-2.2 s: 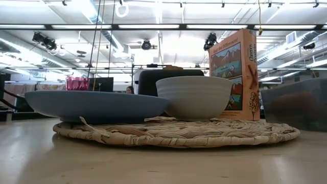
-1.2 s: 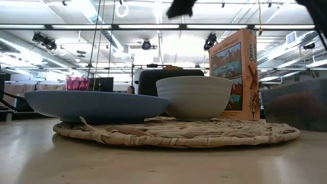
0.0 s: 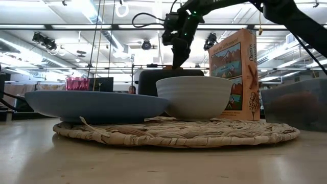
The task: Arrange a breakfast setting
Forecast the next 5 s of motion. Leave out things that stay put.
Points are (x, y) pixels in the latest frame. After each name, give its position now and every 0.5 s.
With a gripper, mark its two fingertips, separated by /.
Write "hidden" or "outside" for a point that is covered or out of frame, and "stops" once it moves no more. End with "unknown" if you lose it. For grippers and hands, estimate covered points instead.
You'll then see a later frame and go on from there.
slice of toast: (173, 79) (173, 69) (173, 60) (173, 55) hidden hidden (91, 8) (93, 49) (96, 81) (96, 89) hidden
robot's right gripper: (173, 68)/(174, 70) (172, 69)/(173, 69) (172, 62)/(172, 62) (179, 23)/(179, 23) outside outside outside (102, 40)/(102, 39) (104, 74)/(104, 73) (102, 94)/(103, 88) (105, 88)/(106, 79)

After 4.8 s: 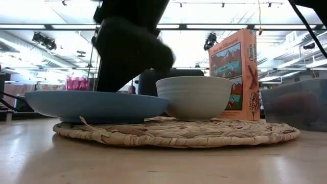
red apple: (293, 107) (293, 107) (293, 107) (293, 107) (293, 107) (293, 107) (293, 107) (293, 107) (293, 107) (295, 107) (300, 93)
robot's right gripper: (103, 96)/(104, 86) (126, 10)/(129, 14) outside (313, 20)/(316, 27) outside outside/(326, 101) outside/(326, 104) outside outside outside outside

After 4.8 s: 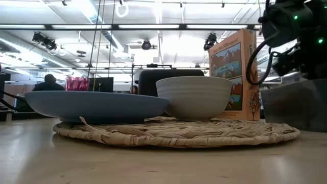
red apple: (296, 106) (304, 78) (291, 46) (280, 33) (263, 22) (236, 9) (231, 12) (218, 16) (208, 17) (206, 17) (205, 12)
robot's left gripper: outside outside outside outside (193, 5)/outside (210, 17)/(220, 10) (212, 20)/(219, 14) (215, 21)/(216, 16) (215, 26)/(214, 23) (215, 25)/(214, 23) (214, 16)/(214, 13)
robot's right gripper: outside outside (323, 32)/(323, 33) (320, 26)/(320, 27) (293, 9)/(293, 9) outside outside (241, 2)/(241, 3) (225, 3)/(226, 4) (224, 1)/(225, 5) outside

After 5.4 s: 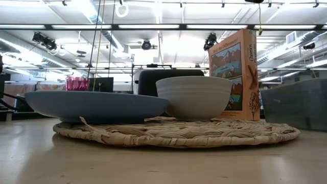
red apple: hidden hidden (109, 1) (124, 53) (138, 77) (144, 87) (144, 87) (144, 80) (145, 75) (145, 63) (145, 62)
robot's left gripper: outside outside (126, 12)/outside (137, 62)/(134, 54) (148, 84)/(147, 80) (152, 94)/(153, 91) (151, 94)/(153, 91) (152, 84)/(154, 81) (153, 83)/(154, 78) (153, 67)/(154, 61) (153, 65)/(155, 59)
robot's right gripper: outside outside outside (152, 23)/(160, 35) (143, 55)/(154, 64) (147, 67)/(156, 74) (149, 70)/(156, 74) (144, 61)/(150, 65) (145, 58)/(149, 61) (145, 46)/(150, 50) (146, 46)/(147, 46)

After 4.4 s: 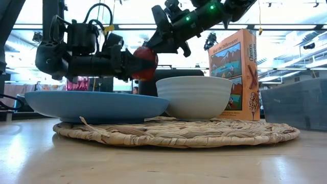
red apple: (145, 63) (145, 62) (145, 62) (145, 65) (147, 65) (147, 66) (147, 66) (143, 82) (141, 96) (139, 100) (139, 100)
robot's left gripper: (153, 69)/(154, 63) (153, 65)/(155, 59) (153, 67)/(155, 61) (154, 70)/(155, 65) (153, 70)/(155, 63) (152, 76)/(154, 70) (145, 93)/(145, 92) (120, 83)/(116, 79) (119, 48)/(116, 37) (123, 42)/(120, 31) (122, 44)/(119, 32)
robot's right gripper: (146, 48)/(151, 51) (146, 46)/(147, 47) (146, 47)/(147, 47) (146, 49)/(147, 49) (146, 49)/(147, 49) (147, 49)/(147, 49) (146, 50)/(146, 50) (143, 62)/(144, 62) (139, 80)/(139, 81) (136, 84)/(138, 85) (134, 78)/(138, 81)

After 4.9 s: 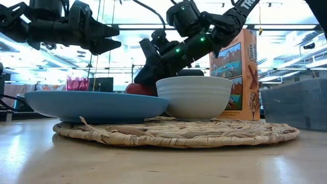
robot's left gripper: (122, 43)/(119, 32) (122, 44)/(119, 33) (121, 34)/(112, 15) outside outside outside outside outside outside outside outside
robot's right gripper: (134, 81)/(138, 84) (133, 74)/(137, 77) (147, 25)/(150, 30) outside outside outside outside outside stops

